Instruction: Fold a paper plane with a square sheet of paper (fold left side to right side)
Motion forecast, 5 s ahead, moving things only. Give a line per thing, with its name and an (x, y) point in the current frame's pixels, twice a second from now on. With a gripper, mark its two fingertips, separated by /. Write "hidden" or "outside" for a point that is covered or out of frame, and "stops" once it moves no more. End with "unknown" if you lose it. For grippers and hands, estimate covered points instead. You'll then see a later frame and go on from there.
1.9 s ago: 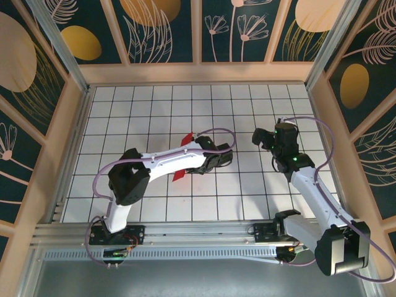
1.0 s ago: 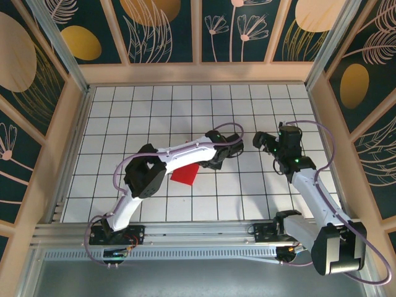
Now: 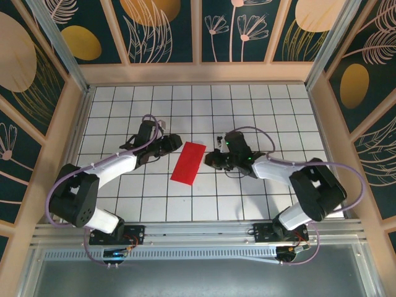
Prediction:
red paper sheet: (188, 163) (188, 163) (190, 163) (194, 161) stops
robot's left gripper: (173, 146)/(181, 142) (172, 147)/(179, 143) (171, 149)/(178, 146) (177, 164)/(183, 161) (182, 166)/(187, 163) (184, 166)/(189, 163) (184, 164)/(190, 162) (185, 160)/(191, 158) (188, 159)/(188, 159) (185, 163)/(185, 163) (186, 163)/(186, 163)
robot's right gripper: (205, 161)/(205, 162) (196, 163)/(196, 164) (197, 167)/(197, 167) (203, 163)/(203, 163) (204, 163)/(204, 163) (204, 163)/(204, 163) (204, 163)/(204, 163) (204, 163)/(204, 163) (204, 163)/(205, 163) (206, 159)/(216, 155) (196, 191)/(206, 179)

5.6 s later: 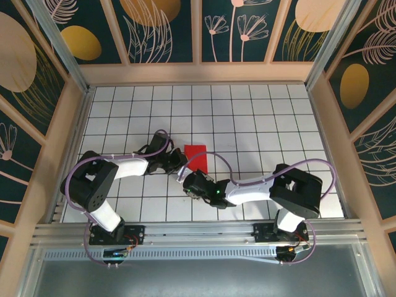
robot's left gripper: (187, 163)/(187, 163) (188, 163)/(188, 163) (174, 154)/(178, 152) (189, 152)/(189, 152) (194, 158)/(194, 158) stops
robot's right gripper: (188, 184)/(195, 175) (191, 179)/(191, 179) (194, 178)/(194, 178) (189, 184)/(189, 184) (191, 185)/(191, 185) (194, 182)/(195, 182) (199, 178)/(199, 178) stops

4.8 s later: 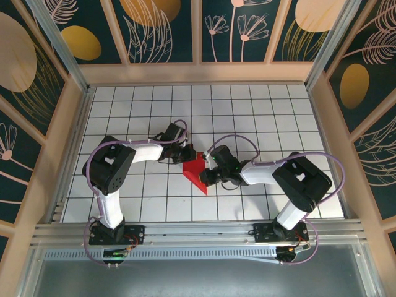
robot's left gripper: (194, 158)/(194, 158) (194, 158)/(194, 158) (189, 150)/(191, 150) (183, 165)/(183, 165) (194, 171)/(194, 171) (195, 174)/(195, 174) stops

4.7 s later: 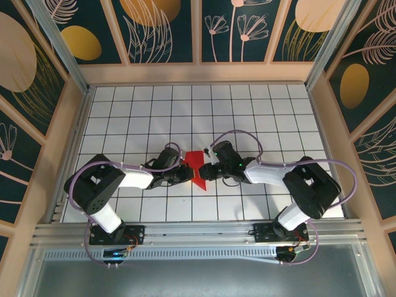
robot's right gripper: (200, 173)/(204, 172) (201, 179)/(201, 179) (198, 187)/(198, 187) (199, 190)/(199, 190) (200, 190)/(200, 190) (207, 194)/(207, 194) (202, 186)/(202, 186) stops

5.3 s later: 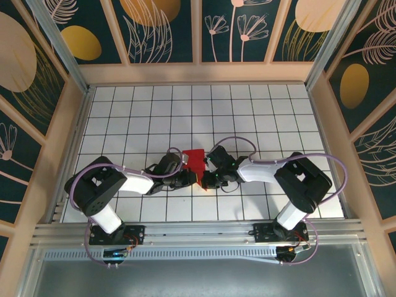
red paper sheet: (194, 166) (194, 165) (193, 164) (193, 164) (193, 164) (193, 164) (193, 164) (193, 163) (193, 163) (197, 157) (201, 151)
robot's left gripper: (196, 179)/(196, 179) (190, 174)/(190, 174) (181, 168)/(181, 168) (183, 164)/(183, 164) (191, 171)/(191, 171) (190, 172)/(190, 172) (191, 172)/(191, 172) (191, 172)/(191, 172) (190, 172)/(190, 172) (193, 166)/(193, 166) (201, 157)/(201, 157)
robot's right gripper: (204, 186)/(204, 186) (204, 186)/(204, 186) (204, 184)/(204, 184) (204, 184)/(204, 184) (203, 184)/(204, 184) (203, 183)/(203, 183) (196, 180)/(196, 180) (195, 181)/(195, 181) (201, 186)/(202, 186) (214, 178)/(214, 178) (223, 160)/(227, 161)

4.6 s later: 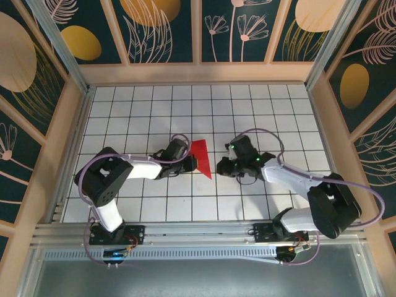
red paper sheet: (198, 156) (202, 150) (203, 150) (203, 150) (206, 149) (206, 148) (207, 148) (207, 149) stops
robot's left gripper: (195, 164)/(195, 164) (201, 156)/(203, 156) (183, 146)/(188, 144) (184, 152)/(190, 149) (188, 147)/(194, 143) (193, 144)/(199, 141) (197, 138)/(197, 138) stops
robot's right gripper: (217, 171)/(218, 171) (221, 159)/(226, 160) (212, 155)/(219, 155) (210, 154)/(210, 154) (213, 151)/(213, 151) (213, 149)/(213, 149) (214, 151)/(214, 151) (217, 147)/(226, 147) (203, 161)/(213, 156) (206, 162)/(216, 158) (207, 162)/(216, 158)

